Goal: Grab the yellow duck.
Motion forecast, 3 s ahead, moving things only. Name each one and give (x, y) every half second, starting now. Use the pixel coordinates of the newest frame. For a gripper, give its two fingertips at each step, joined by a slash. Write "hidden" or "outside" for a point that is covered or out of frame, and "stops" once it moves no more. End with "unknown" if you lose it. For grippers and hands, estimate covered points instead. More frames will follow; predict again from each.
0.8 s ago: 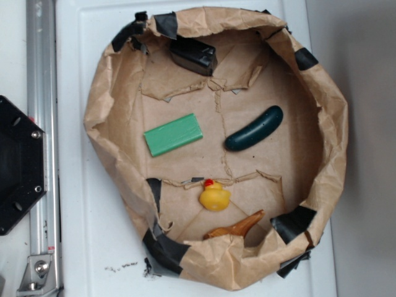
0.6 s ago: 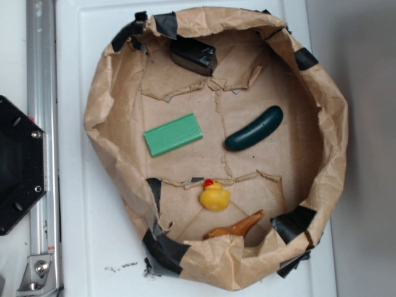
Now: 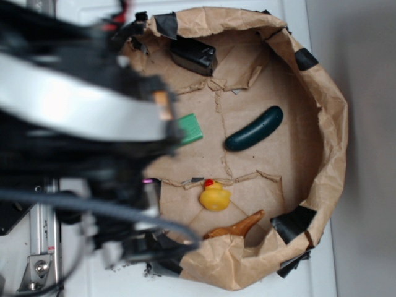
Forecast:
black robot gripper: (163, 106)/(151, 179) (196, 102)/(190, 171) (227, 113)/(224, 177) (238, 147)/(230, 207) (211, 164)/(201, 224) (236, 150)/(229, 212) (251, 142)/(245, 204)

